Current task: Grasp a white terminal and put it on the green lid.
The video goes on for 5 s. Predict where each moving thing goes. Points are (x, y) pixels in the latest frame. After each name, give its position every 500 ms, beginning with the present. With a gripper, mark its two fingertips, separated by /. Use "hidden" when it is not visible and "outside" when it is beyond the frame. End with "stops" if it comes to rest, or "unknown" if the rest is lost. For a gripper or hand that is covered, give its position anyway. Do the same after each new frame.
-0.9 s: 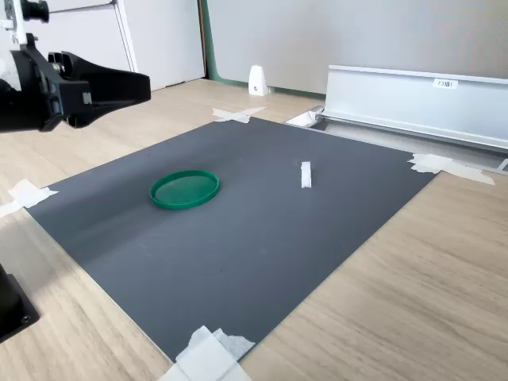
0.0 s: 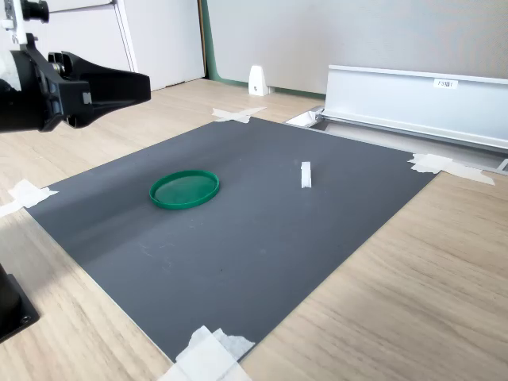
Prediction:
gripper: (141, 86)/(141, 86) (141, 86)/(141, 86) (139, 74)/(139, 74) (160, 75)/(160, 75) (181, 129)/(181, 129) (220, 98)/(220, 98) (230, 116)/(263, 120) (265, 122)/(313, 131) (277, 153)/(325, 162) (290, 159)/(341, 169) (282, 153)/(330, 166)

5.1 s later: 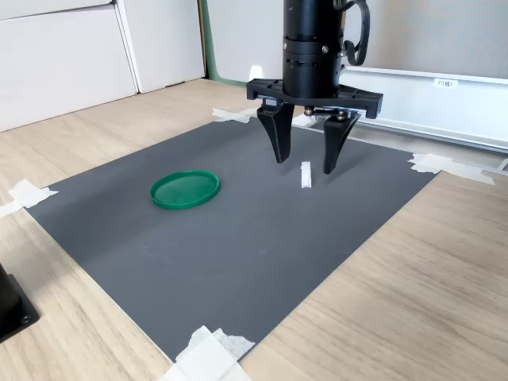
white terminal block: (306, 175) (306, 175) (306, 175) (306, 172) (306, 165) (248, 155) (190, 171) (185, 171) (188, 177) stops
gripper: (282, 153)/(331, 166) (284, 154)/(333, 166) (287, 163)/(335, 175) (287, 171)/(325, 183) (302, 173)/(309, 175) (237, 151)/(245, 153) (177, 177)/(185, 178) (179, 176)/(187, 177) (169, 173)/(200, 176) (168, 167)/(205, 174) (157, 85)/(192, 84)

